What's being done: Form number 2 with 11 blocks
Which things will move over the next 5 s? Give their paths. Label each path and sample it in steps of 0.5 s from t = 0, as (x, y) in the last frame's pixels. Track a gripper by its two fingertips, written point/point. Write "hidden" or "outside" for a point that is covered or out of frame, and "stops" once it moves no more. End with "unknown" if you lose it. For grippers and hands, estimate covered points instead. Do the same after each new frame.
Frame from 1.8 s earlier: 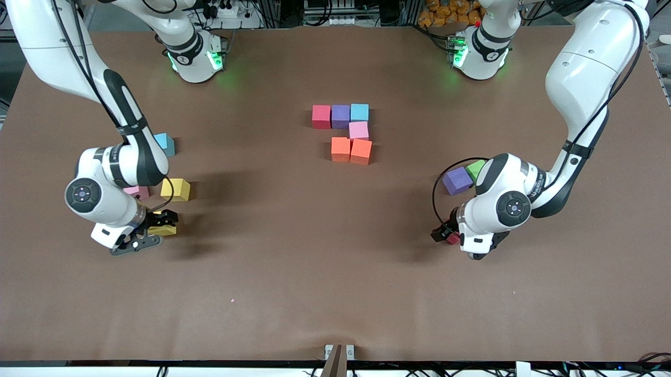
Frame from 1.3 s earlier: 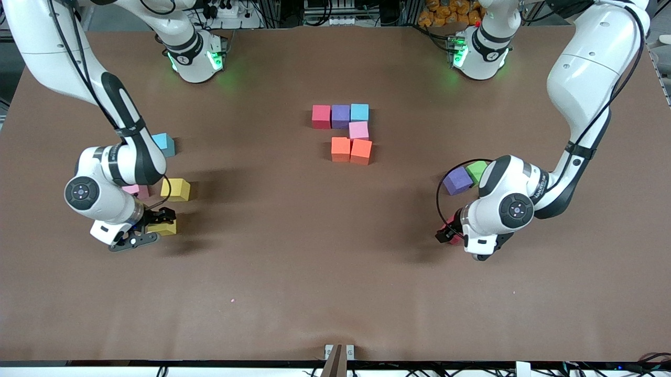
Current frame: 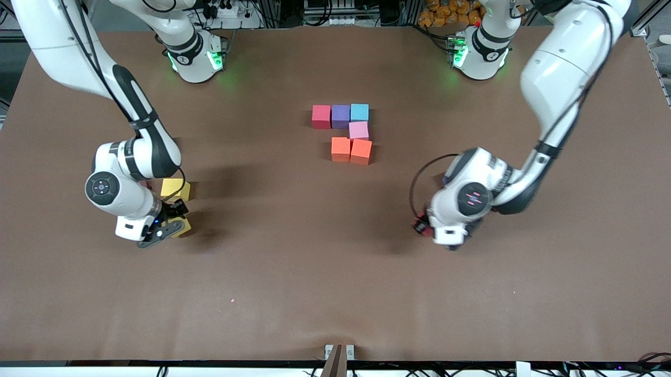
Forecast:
red block: (429, 225) (379, 195) (347, 168) (318, 142) (315, 137) (320, 145) stops
yellow block: (176, 224) (195, 216) (209, 210) (223, 204) (208, 210) (196, 216) (196, 216) (197, 216) (197, 216) (198, 216) (208, 213)
robot's left gripper: (416, 222)/(426, 211) (364, 195)/(371, 180) (330, 166)/(333, 150) (310, 148)/(309, 132) (309, 140)/(309, 125) (314, 149)/(315, 135) (313, 150)/(313, 136) (314, 151)/(315, 137) (316, 154)/(317, 141) stops
robot's right gripper: (167, 225)/(182, 216) (185, 220)/(196, 206) (211, 216)/(217, 199) (219, 213)/(223, 196) (200, 219)/(205, 202) (189, 223)/(195, 207) (189, 223)/(196, 207) (190, 223)/(197, 207) (190, 223)/(197, 207) (190, 223)/(198, 207) (200, 219)/(210, 204)

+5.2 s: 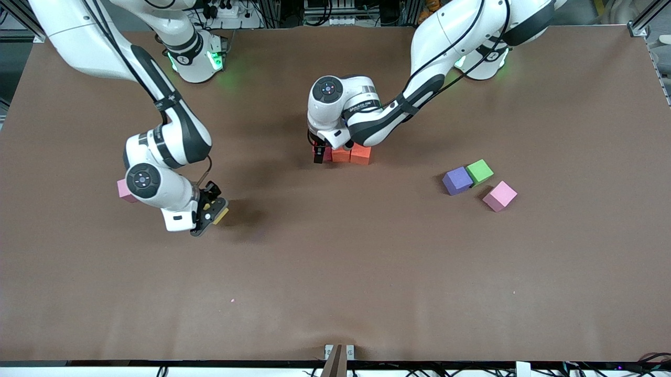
yellow block: (214, 210) (221, 203) (251, 196) (282, 186) (302, 180) (316, 174) (321, 168) stops
robot's left gripper: (318, 159)/(319, 135) (318, 161)/(320, 137) (342, 181)/(342, 153) (390, 203)/(398, 176) (436, 206)/(455, 185) (463, 205)/(487, 189) (456, 204)/(481, 191) (455, 202)/(478, 190) (450, 198)/(473, 186) (447, 192)/(470, 181) (444, 191)/(467, 180)
robot's right gripper: (204, 215)/(216, 201) (214, 207)/(228, 197) (240, 193)/(257, 188) (274, 178)/(291, 177) (295, 172)/(311, 173) (309, 167)/(325, 169) (312, 166)/(328, 167) (313, 166)/(329, 167) (309, 165)/(333, 166) (308, 168)/(334, 170) (295, 173)/(322, 177)

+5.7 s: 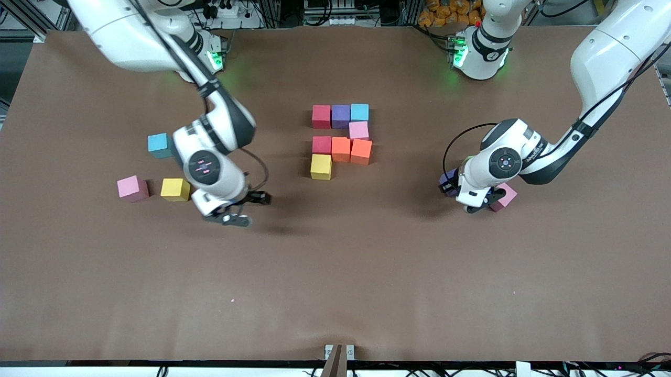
purple block: (453, 182) (429, 191) (397, 198) (367, 201) (349, 201) (335, 198) (329, 195) (324, 191) (322, 188) stops
robot's left gripper: (445, 187)/(459, 179) (428, 196)/(442, 187) (390, 204)/(404, 193) (360, 207)/(373, 196) (341, 203)/(357, 197) (322, 197)/(339, 195) (317, 193)/(334, 193) (313, 191)/(329, 191) stops
robot's right gripper: (234, 198)/(262, 202) (183, 209)/(211, 209) (164, 202)/(194, 199) (150, 197)/(179, 191) (157, 192)/(185, 185) (161, 191)/(188, 184) (160, 191)/(187, 183) (156, 192)/(183, 183) stops

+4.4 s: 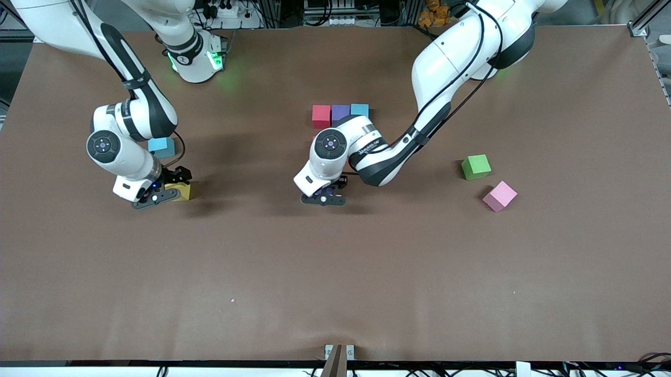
yellow block: (175, 190) (175, 190) (174, 190) (174, 190) (174, 190) (175, 191) (186, 195) (225, 197) (272, 193) (311, 189) (348, 185)
robot's left gripper: (313, 187)/(329, 188) (313, 186)/(329, 187) (311, 185)/(327, 186) (312, 185)/(328, 186) (309, 184)/(329, 185) (306, 184)/(333, 185) (338, 188)/(369, 185) (406, 194)/(437, 187) (471, 200)/(502, 197) (495, 198)/(523, 191) (495, 207)/(517, 189)
robot's right gripper: (159, 191)/(186, 182) (155, 191)/(181, 182) (157, 190)/(183, 183) (157, 191)/(183, 184) (159, 190)/(183, 184) (163, 191)/(179, 187) (175, 195)/(190, 190) (216, 198)/(231, 189) (268, 194)/(281, 181) (331, 178)/(339, 164) (347, 188)/(351, 173)

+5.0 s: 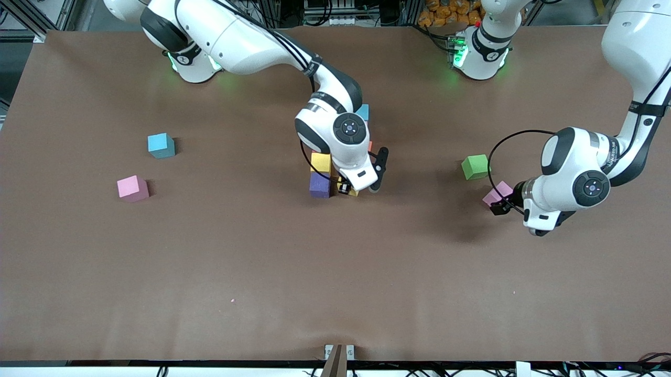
pink block: (500, 196) (500, 196) (500, 196) (500, 196) (500, 196) (500, 197) (502, 203) (475, 202) (438, 197) (397, 189) (375, 188)
robot's left gripper: (495, 207)/(517, 189) (502, 206)/(521, 187) (500, 205)/(519, 186) (498, 205)/(516, 186) (495, 204)/(510, 188) (495, 204)/(507, 192) (498, 210)/(510, 198) (473, 213)/(482, 198) (438, 208)/(444, 190) (396, 198)/(400, 180) (374, 199)/(375, 181)
robot's right gripper: (347, 188)/(351, 173) (349, 187)/(349, 172) (342, 186)/(341, 171) (337, 191)/(337, 176) (338, 192)/(338, 177) (338, 193)/(338, 178) (337, 195)/(337, 176) (342, 196)/(343, 169) (333, 196)/(335, 169) (270, 233)/(282, 205) (176, 260)/(200, 237)

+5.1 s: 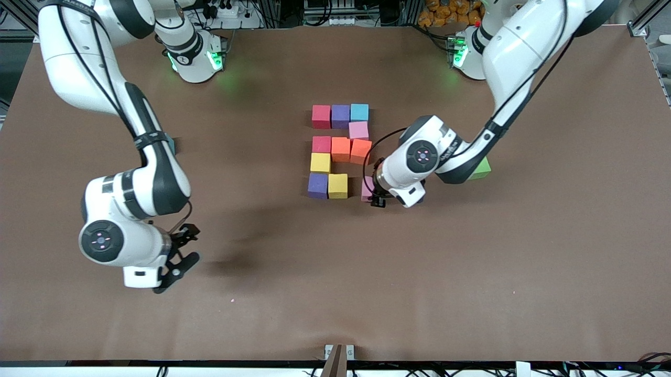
pink block: (372, 188) (365, 188) (361, 187) stops
robot's left gripper: (371, 199)/(372, 181) (365, 198)/(365, 181) (360, 197)/(361, 180) (360, 197)/(360, 180) (357, 198)/(358, 181) (358, 200)/(358, 177) (360, 202)/(361, 176) (361, 198)/(365, 170) (387, 210)/(401, 184) (433, 213)/(457, 191) (485, 196)/(518, 179)
robot's right gripper: (169, 260)/(194, 238) (157, 246)/(184, 226) (164, 212)/(191, 195) (184, 182)/(212, 169) (177, 181)/(208, 171) (164, 178)/(197, 168) (149, 171)/(186, 161) (115, 168)/(153, 159) (93, 165)/(134, 157) (41, 156)/(82, 154) (11, 144)/(57, 142)

